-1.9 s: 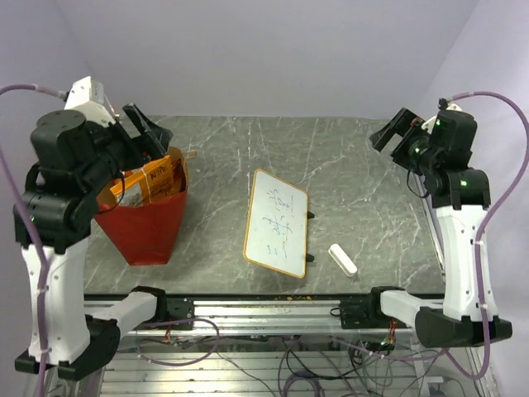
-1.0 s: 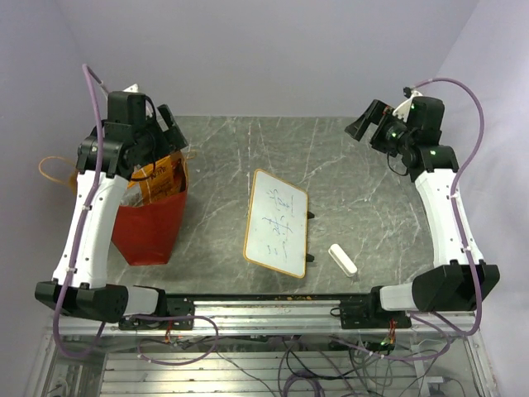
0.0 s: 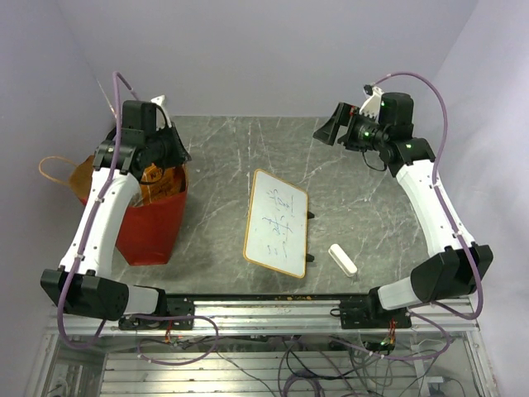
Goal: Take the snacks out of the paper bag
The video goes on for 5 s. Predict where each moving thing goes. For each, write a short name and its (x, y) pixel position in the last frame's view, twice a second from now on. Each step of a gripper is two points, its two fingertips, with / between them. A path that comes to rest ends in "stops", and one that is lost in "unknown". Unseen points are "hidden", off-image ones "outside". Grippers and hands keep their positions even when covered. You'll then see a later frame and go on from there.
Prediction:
red paper bag: (136, 201) (136, 201) (169, 184) (184, 177) (184, 177) (184, 177) (184, 177) (184, 176) (184, 176) (179, 177) (184, 185)
orange Kettle chips bag: (145, 185) (145, 182) (179, 166) (196, 157) (196, 157) (196, 157) (196, 157) (196, 157) (196, 158) (193, 165) (201, 185)
orange Fox's candy bag: hidden hidden (155, 170) (154, 168) (153, 167) (154, 167) (154, 167) (153, 168) (153, 167) (164, 153) (177, 160)
robot's left gripper: (188, 158)/(189, 158) (197, 152)/(197, 152) (219, 121)/(219, 121) (216, 103)/(227, 93) (150, 140)/(175, 131) (104, 199)/(133, 182) (107, 203)/(136, 182) (106, 200)/(126, 184) (123, 182)/(123, 182) (118, 149)/(118, 149) (143, 144)/(143, 144)
robot's right gripper: (315, 134)/(338, 140) (314, 136)/(338, 142) (311, 138)/(333, 144) (280, 144)/(302, 147) (246, 134)/(267, 138) (220, 123)/(237, 126) (212, 126)/(220, 127) (217, 124)/(218, 124) (223, 127)/(224, 127) (221, 148)/(222, 148) (224, 186)/(224, 186)

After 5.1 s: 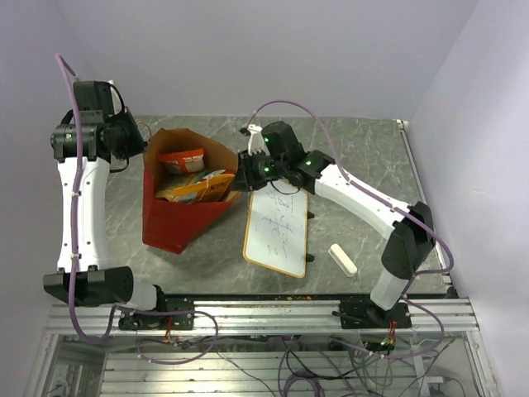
orange Kettle chips bag: (203, 191) (215, 195) (217, 196) (217, 196) (214, 189) (210, 175) (256, 132) (328, 115) (386, 151) (353, 166) (341, 171)
red Doritos bag: (207, 182) (215, 186) stops
robot's right gripper: (231, 188)/(234, 186) (246, 177)/(267, 157) (235, 198)/(233, 168) (217, 206)/(212, 192) (207, 187)/(207, 185) (209, 145)/(210, 143) (269, 91)/(270, 90) (350, 92)/(351, 91) (391, 128)/(391, 128) (315, 173)/(328, 164) (273, 174)/(289, 163)

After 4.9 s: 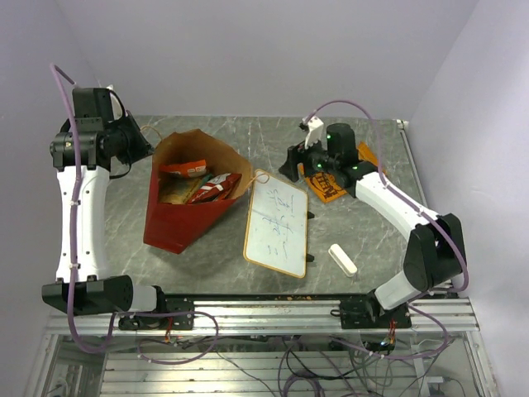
orange Fox's candy bag: (184, 169) (191, 170) (193, 170) (194, 171) (195, 172) (195, 173) (195, 172) (217, 162) (258, 147) (333, 145) (336, 163)
red Doritos bag: (213, 189) (221, 193) (208, 203) stops
robot's left gripper: (154, 150)/(154, 150) (153, 141)/(153, 141) (155, 139)/(155, 139) (153, 142)/(153, 142) (160, 150)/(160, 150) (161, 153)/(161, 153) (164, 152)/(164, 152) (164, 152)/(164, 152) (166, 158)/(166, 158) (167, 159)/(167, 159) (175, 163)/(175, 163)
robot's right gripper: (280, 170)/(296, 159) (243, 196)/(251, 185) (214, 220)/(215, 212) (225, 212)/(226, 190) (209, 190)/(213, 168) (195, 184)/(203, 163) (197, 172)/(197, 171) (200, 172)/(200, 171) (252, 160)/(253, 159) (332, 141)/(334, 141) (337, 158)/(338, 157)

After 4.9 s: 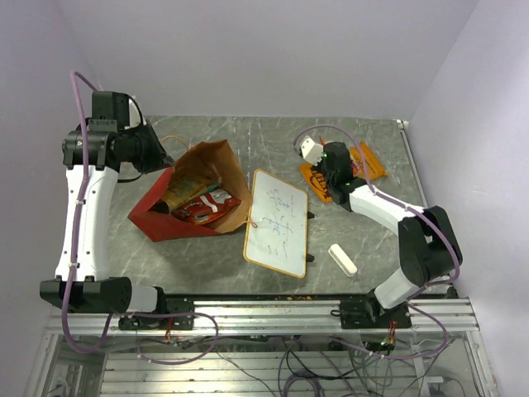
orange Fox's candy bag: (337, 162) (329, 171) (322, 176) (324, 176) (323, 175) (323, 175) (323, 175) (323, 175) hidden (323, 175) (323, 175)
red Doritos bag: (207, 207) (207, 208) (207, 208) (205, 210) (204, 212) (204, 210) (203, 198) (206, 184) (237, 161) hidden hidden
robot's right gripper: (338, 157)/(339, 156) (328, 169)/(333, 161) (303, 166)/(320, 152) (224, 205)/(227, 178) (204, 221)/(202, 201) (203, 208)/(203, 206) (205, 187)/(205, 186) (225, 164)/(225, 162) (278, 142)/(279, 140) (365, 132)/(366, 132) (396, 145)/(397, 144)

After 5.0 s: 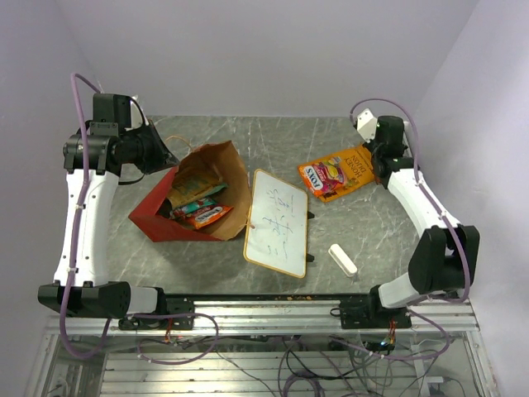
red Doritos bag: hidden (364, 153) (349, 166) (340, 172) (341, 182) stops
robot's right gripper: (395, 146)/(396, 145) (370, 142)/(371, 141) (335, 160)/(336, 159) (321, 167)/(322, 166) (299, 177)/(310, 164) (286, 169)/(300, 154) (233, 187)/(238, 163) (203, 209)/(201, 186) (188, 210)/(185, 191) (190, 196)/(190, 195) (210, 185)/(210, 184)

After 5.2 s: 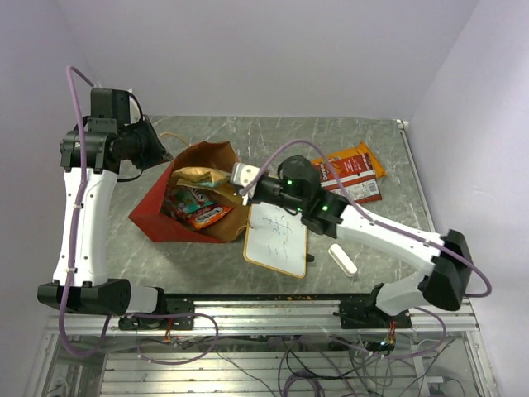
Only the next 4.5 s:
tan and teal chips bag: (207, 182) (280, 151) (334, 151) (352, 164) (335, 168) (327, 172) stops
robot's left gripper: (172, 157)/(172, 157) (174, 157)/(174, 157) (174, 158)/(174, 158) (174, 158)/(174, 158) (174, 158)/(174, 158) (175, 158)/(175, 158) (179, 164)/(179, 164) (180, 158)/(180, 158) (179, 161)/(179, 161) (181, 163)/(181, 163)
robot's right gripper: (225, 178)/(226, 177) (284, 147)/(285, 145) (349, 143)/(351, 142) (351, 147)/(352, 146) (312, 168)/(313, 167) (299, 167)/(309, 162) (288, 172)/(301, 158) (222, 198)/(222, 176) (203, 217)/(200, 197) (192, 212)/(191, 200)

